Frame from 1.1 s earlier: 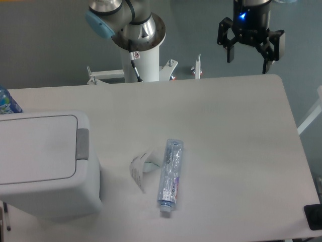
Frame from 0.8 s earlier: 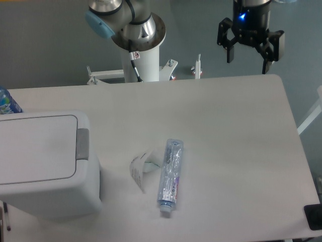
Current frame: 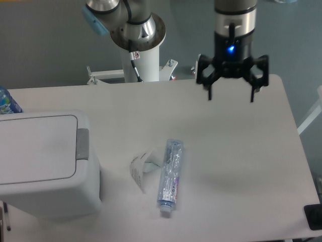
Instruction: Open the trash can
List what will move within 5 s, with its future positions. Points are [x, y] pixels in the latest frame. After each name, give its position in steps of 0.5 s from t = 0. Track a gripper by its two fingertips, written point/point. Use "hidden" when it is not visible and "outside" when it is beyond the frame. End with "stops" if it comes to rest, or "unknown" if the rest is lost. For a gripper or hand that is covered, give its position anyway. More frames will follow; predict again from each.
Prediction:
gripper: [252, 101]/[213, 100] [192, 128]/[153, 126] [149, 145]/[109, 142] [134, 150]/[94, 147] [125, 153]/[86, 149] [122, 155]/[83, 150] [122, 155]/[83, 150] stops

